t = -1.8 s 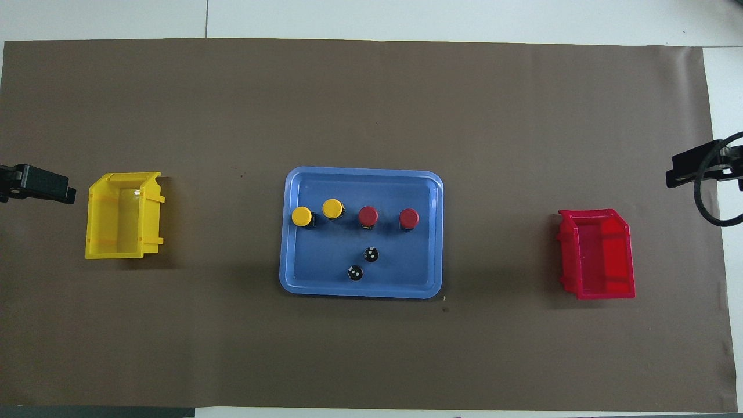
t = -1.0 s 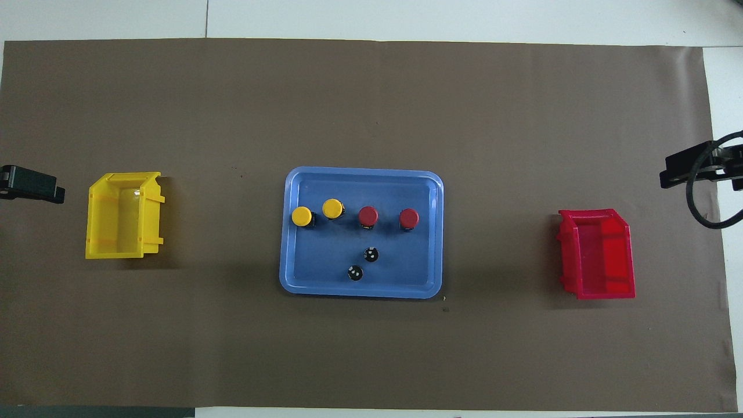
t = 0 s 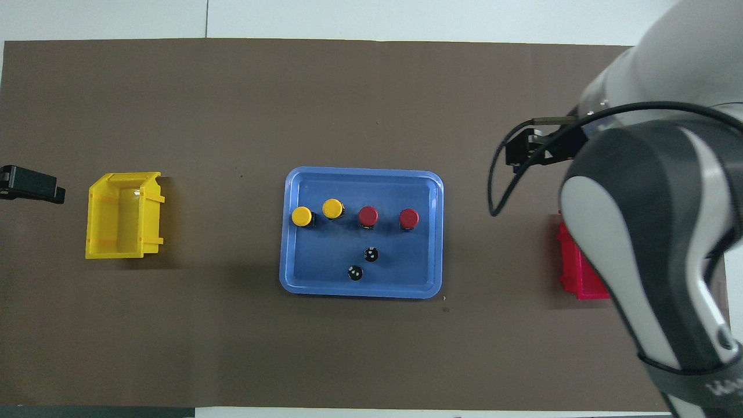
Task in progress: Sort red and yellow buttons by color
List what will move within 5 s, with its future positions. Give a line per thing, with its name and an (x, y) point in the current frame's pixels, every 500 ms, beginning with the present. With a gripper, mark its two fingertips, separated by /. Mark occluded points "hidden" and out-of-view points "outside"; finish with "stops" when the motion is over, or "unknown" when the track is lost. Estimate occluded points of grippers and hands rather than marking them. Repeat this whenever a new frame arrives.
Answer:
red push button: (409, 219) (409, 219) (409, 219) hidden hidden hidden hidden hidden hidden (611, 258) (603, 269)
robot's left gripper: (53, 194)/outside (53, 194)/outside (53, 193)/outside (53, 196)/outside (51, 196)/outside (51, 194)/outside (55, 187)/outside (108, 180)/(49, 183) (271, 184)/(223, 192) (311, 201)/(268, 206) (312, 210)/(274, 214)
robot's right gripper: (579, 165)/(517, 164) (441, 188)/(391, 184) (437, 210)/(391, 208) (434, 214)/(392, 213) (431, 213)/(393, 214) (427, 215)/(396, 216) (421, 215)/(397, 216) (424, 207)/(405, 208) (557, 193)/(535, 196) (627, 245)/(607, 248) (621, 262)/(601, 265)

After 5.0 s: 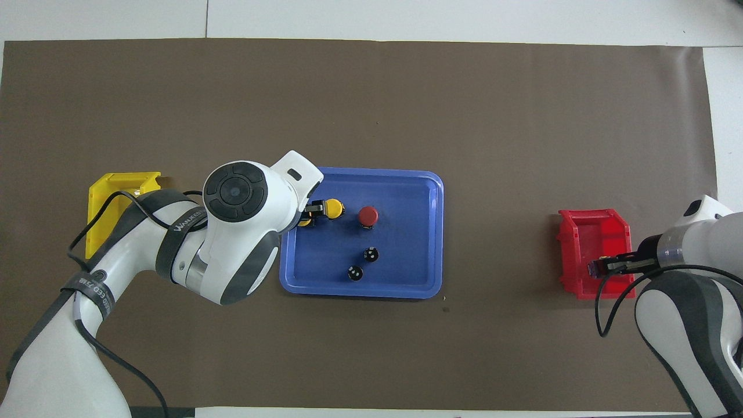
yellow push button: (303, 216) (303, 216) hidden hidden (245, 206) (141, 209) (112, 220) (120, 231) stops
robot's left gripper: (312, 210)/(274, 215) (312, 210)/(281, 214) (317, 213)/(292, 216) (311, 210)/(292, 213) (262, 203)/(240, 205) (123, 201)/(101, 200) (108, 214)/(88, 213) (124, 228)/(105, 227) (119, 230)/(100, 230) (128, 230)/(97, 229) (97, 213)/(52, 210)
robot's right gripper: (620, 262)/(601, 265) (615, 270)/(596, 273) (612, 273)/(594, 276) (620, 268)/(590, 272) (636, 243)/(603, 249) (532, 200)/(491, 202) (395, 194)/(358, 192) (377, 206)/(344, 204) (383, 209)/(352, 209) (383, 218)/(359, 217) (380, 215)/(361, 215)

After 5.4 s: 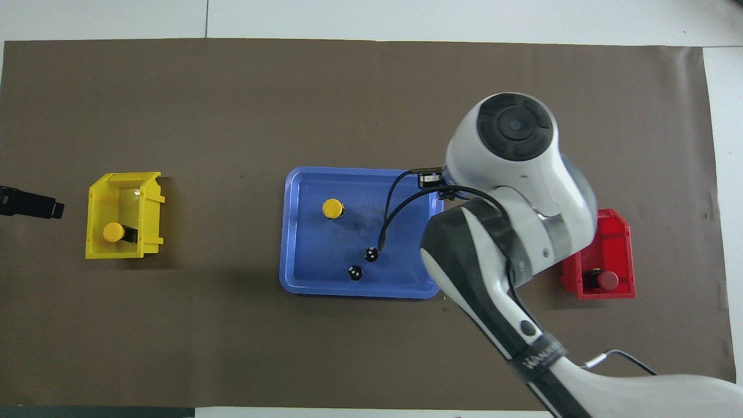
red push button: hidden (592, 215) (599, 229) (597, 237) (594, 244) stops
yellow push button: (333, 209) (333, 209) (333, 209) hidden hidden hidden hidden (129, 175) (116, 179) (119, 184) (122, 188)
robot's left gripper: (52, 209)/outside (82, 188)/(20, 184) (285, 183)/(234, 189) (354, 201)/(310, 207) (352, 205)/(318, 210) (339, 203)/(320, 206) (228, 174)/(206, 176) (108, 168)/(86, 166) (113, 184)/(94, 182) (126, 193)/(108, 190) (130, 190)/(106, 186)
robot's right gripper: (462, 188)/(441, 188) (616, 211)/(594, 213) (623, 228)/(603, 231) (613, 237)/(593, 240) (611, 241)/(592, 244) (607, 246)/(588, 248) (622, 238)/(591, 243) (652, 207)/(607, 214) outside/(691, 185) outside/(686, 185) outside/(700, 185)

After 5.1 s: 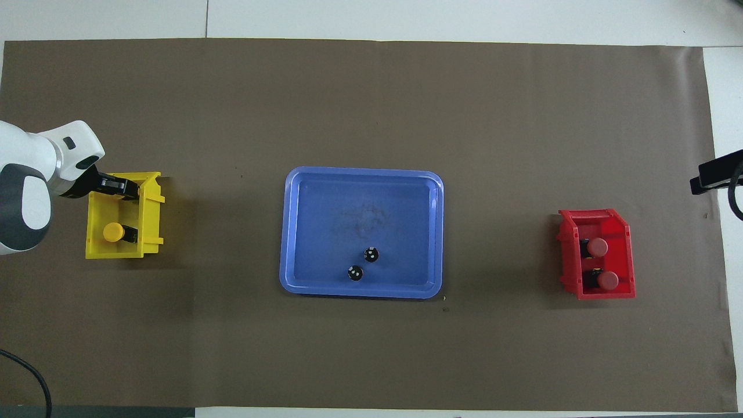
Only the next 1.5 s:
robot's left gripper: (130, 189)/(105, 185) (114, 176)/(70, 169) (67, 170)/(13, 160) (29, 197)/outside

